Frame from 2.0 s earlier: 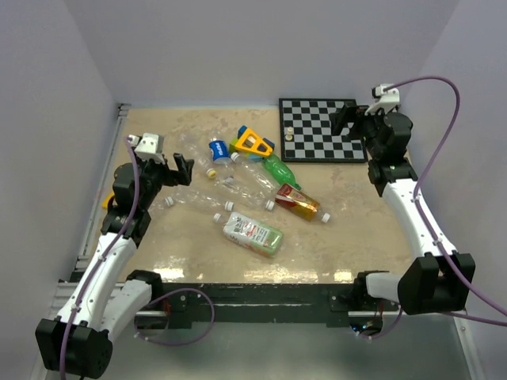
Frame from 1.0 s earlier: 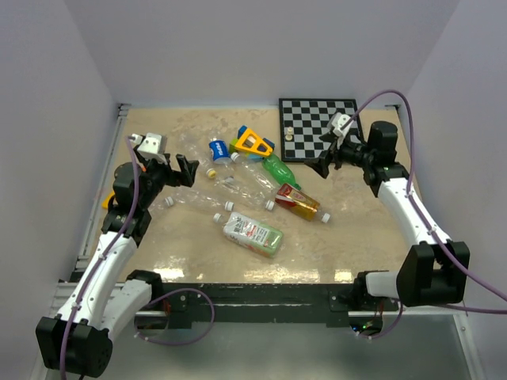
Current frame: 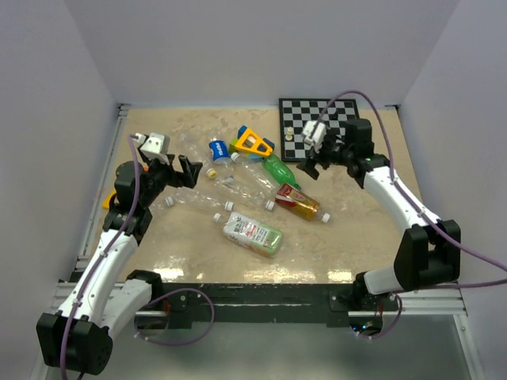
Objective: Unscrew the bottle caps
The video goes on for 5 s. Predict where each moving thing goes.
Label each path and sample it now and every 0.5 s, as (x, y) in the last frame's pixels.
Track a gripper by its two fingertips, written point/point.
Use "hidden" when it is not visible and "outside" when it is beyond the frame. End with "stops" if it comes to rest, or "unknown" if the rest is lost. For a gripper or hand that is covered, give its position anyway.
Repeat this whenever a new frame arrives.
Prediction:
amber tea bottle with red label: (301, 203) (301, 203) (302, 204) (303, 204) (308, 202) (310, 201) (307, 201) (294, 195) (281, 194) (275, 197) (270, 195)
robot's left gripper: (175, 156)/(201, 163) (177, 156)/(203, 164) (179, 156)/(204, 164) (179, 156)/(205, 165) (181, 156)/(205, 165) (189, 158)/(212, 169) (205, 162)/(222, 177) (239, 186)/(247, 192) (272, 193)/(279, 199) (272, 202)/(278, 208) (270, 202)/(275, 211)
robot's right gripper: (297, 167)/(308, 141) (288, 191)/(296, 166) (290, 197)/(298, 173) (295, 204)/(302, 180) (314, 210)/(323, 187) (317, 215)/(321, 193) (316, 211)/(318, 195) (320, 191)/(318, 174) (292, 200)/(284, 184) (291, 200)/(283, 183) (289, 201)/(281, 173)

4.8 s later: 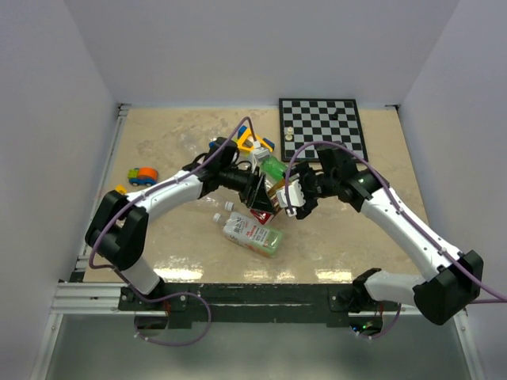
amber tea bottle with red label: (272, 198) (266, 190) (258, 182) (250, 178) (247, 178) (248, 180) (251, 183) (252, 187) (250, 186) (246, 185) (244, 188)
robot's left gripper: (271, 204)/(276, 211) (262, 193)/(267, 205) (248, 182)/(258, 199) (241, 176)/(252, 196) (242, 175)/(252, 196) (243, 176)/(253, 196) (249, 182)/(256, 206) (251, 185)/(256, 205) (252, 188)/(255, 201) (244, 186)/(248, 200) (242, 187)/(247, 202)
robot's right gripper: (291, 200)/(283, 175) (290, 198)/(283, 168) (289, 185)/(291, 152) (270, 165)/(277, 146) (265, 162)/(268, 153) (266, 160)/(268, 154) (268, 166)/(269, 159) (267, 169)/(268, 163) (267, 169)/(268, 163) (276, 177)/(277, 147) (264, 195)/(259, 169)

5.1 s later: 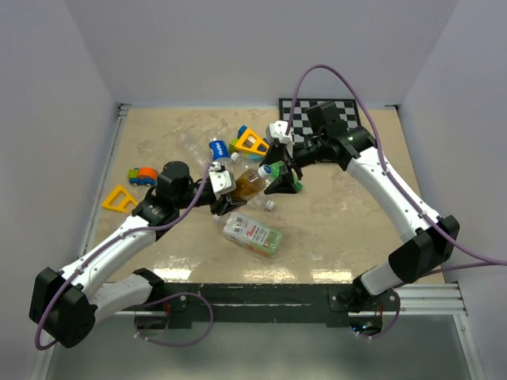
amber tea bottle with red label: (243, 188) (243, 188) (244, 189) (241, 194) (240, 194) (239, 179) (238, 162) (237, 168) (237, 170) stops
robot's left gripper: (242, 187)/(246, 201) (242, 187)/(246, 201) (242, 188)/(247, 203) (241, 194)/(244, 209) (240, 194)/(243, 210) (232, 182)/(238, 196) (227, 161)/(234, 175) (227, 168)/(234, 182) stops
robot's right gripper: (264, 192)/(260, 167) (263, 185)/(261, 166) (263, 177)/(263, 171) (264, 191)/(260, 182) (263, 192)/(254, 161) (286, 171)/(294, 141) (279, 169)/(283, 141) (270, 164)/(277, 142) (253, 164)/(258, 148) (254, 162)/(258, 148) (257, 162)/(258, 160)

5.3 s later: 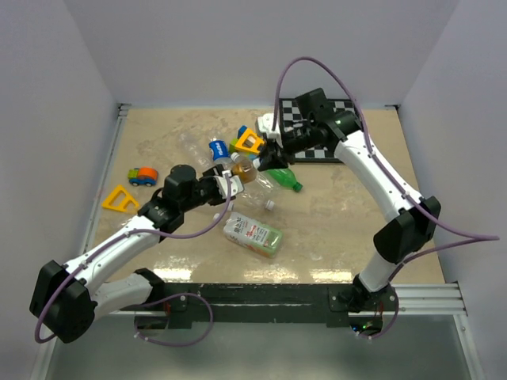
amber tea bottle with red label: (238, 175) (242, 180) (242, 181) stops
robot's left gripper: (230, 172)/(236, 187) (235, 177)/(240, 192) (236, 178)/(240, 193) (235, 179)/(240, 194) (234, 178)/(239, 193) (236, 176)/(241, 191) (236, 178)/(241, 193) stops
robot's right gripper: (258, 167)/(257, 160) (265, 179)/(259, 148) (267, 172)/(274, 145) (260, 176)/(265, 162) (262, 174)/(262, 168) (265, 176)/(260, 161) (273, 175)/(278, 142) (261, 176)/(268, 158) (261, 173)/(263, 168) (267, 173)/(263, 165) (274, 180)/(267, 146)

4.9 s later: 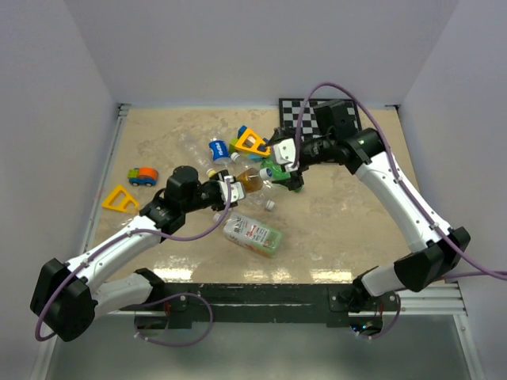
robot's right gripper: (273, 181)/(264, 147) (271, 164)/(284, 140) (263, 167)/(275, 154) (261, 172)/(271, 161) (262, 173)/(270, 164) (264, 175)/(269, 169) (264, 179)/(265, 171) (272, 177)/(268, 168) (276, 189)/(269, 156) (276, 169)/(284, 145) (259, 179)/(267, 165)

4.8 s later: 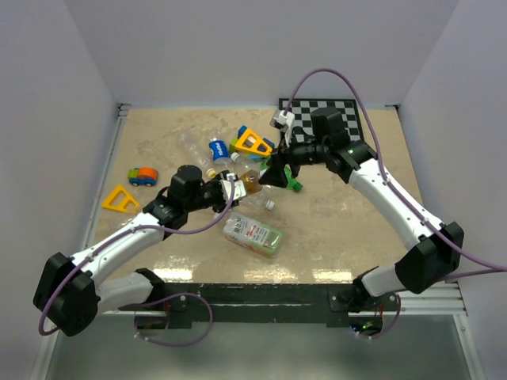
robot's right gripper: (260, 180)/(267, 163) (260, 178)/(268, 164) (261, 179)/(269, 166) (263, 176)/(266, 171) (268, 179)/(267, 171) (272, 182)/(267, 167) (269, 178)/(272, 150) (265, 172)/(276, 155) (262, 175)/(271, 162) (265, 176)/(268, 171) (267, 178)/(268, 170)

